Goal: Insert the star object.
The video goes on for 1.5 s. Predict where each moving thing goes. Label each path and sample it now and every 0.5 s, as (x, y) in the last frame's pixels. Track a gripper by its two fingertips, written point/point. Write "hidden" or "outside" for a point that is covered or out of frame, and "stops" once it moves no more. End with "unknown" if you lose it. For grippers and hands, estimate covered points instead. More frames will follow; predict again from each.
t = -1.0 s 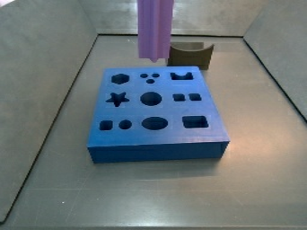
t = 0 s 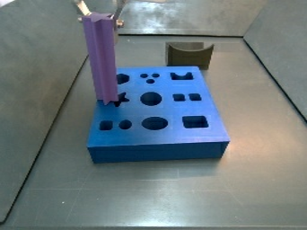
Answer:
purple star peg: (102, 58) (111, 59) (117, 65) (118, 71)
robot gripper: (93, 38)/(114, 39) (102, 39)/(123, 40) (108, 46)/(129, 47) (108, 52)/(130, 53)

